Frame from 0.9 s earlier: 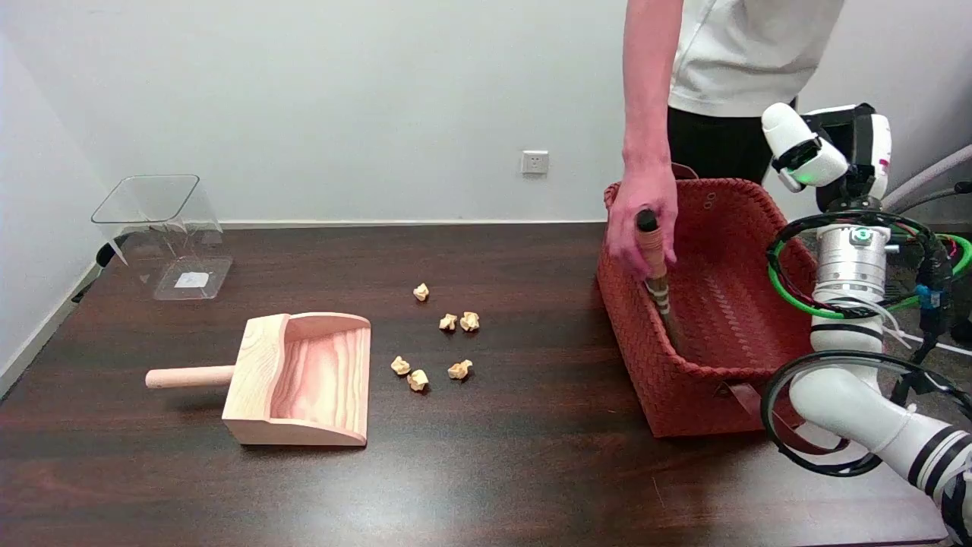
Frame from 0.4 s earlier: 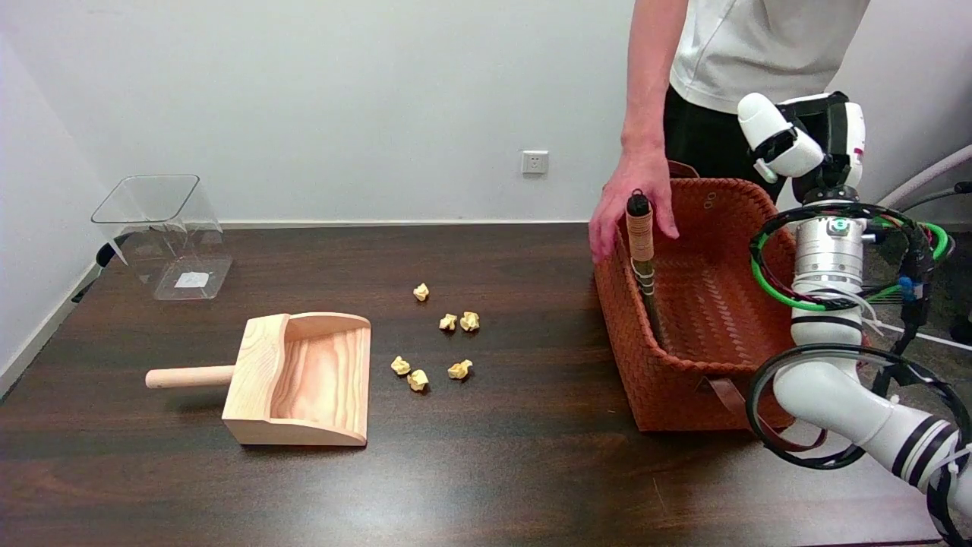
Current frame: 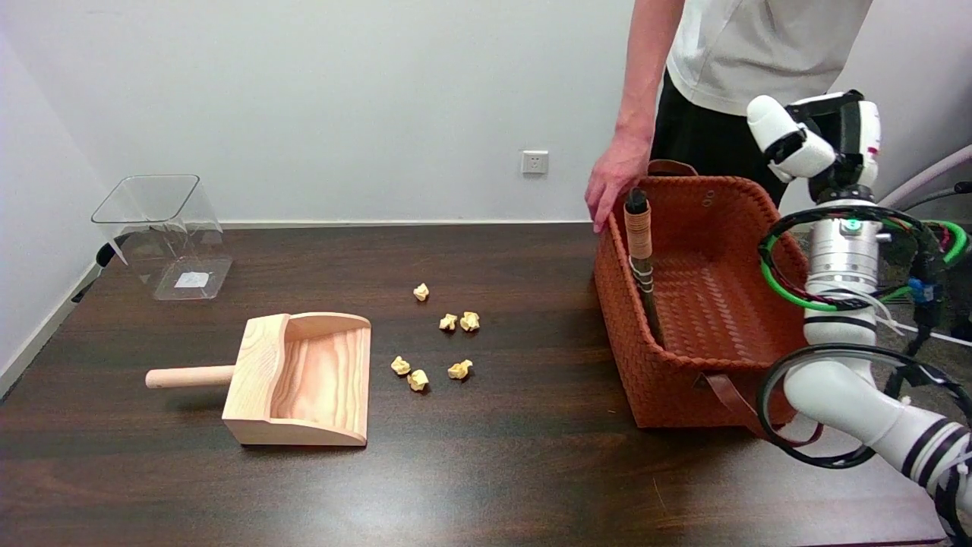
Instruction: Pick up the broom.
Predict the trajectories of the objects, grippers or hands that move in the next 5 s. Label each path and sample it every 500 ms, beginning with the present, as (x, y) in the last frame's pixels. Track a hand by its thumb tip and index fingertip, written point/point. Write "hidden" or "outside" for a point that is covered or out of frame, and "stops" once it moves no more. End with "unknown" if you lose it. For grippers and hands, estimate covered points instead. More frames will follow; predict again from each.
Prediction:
human hand: (632, 198)/(597, 231) (761, 96)/(735, 108) outside outside outside outside outside outside outside outside outside
white five-fingered robot hand: (756, 103)/(790, 105) (794, 131)/(832, 132) (788, 129)/(822, 134) (726, 153)/(751, 131) (664, 176)/(680, 129) (682, 240)/(705, 143) (667, 254)/(690, 137) (633, 274)/(643, 145) (595, 282)/(595, 175) (570, 267)/(577, 212) (579, 245)/(605, 215)

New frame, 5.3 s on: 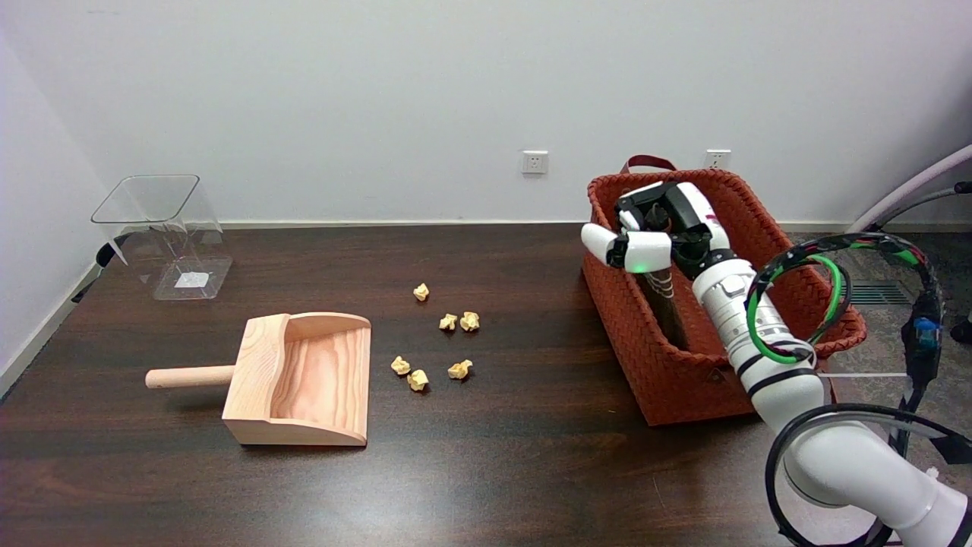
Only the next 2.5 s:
small straw broom: (658, 281) (666, 240) (667, 183) (639, 141) (586, 123) (533, 106)
white five-fingered robot hand: (585, 231)/(623, 217) (602, 174)/(639, 167) (611, 104)/(651, 98) (580, 53)/(620, 47) (516, 37)/(548, 31) (453, 21)/(475, 15)

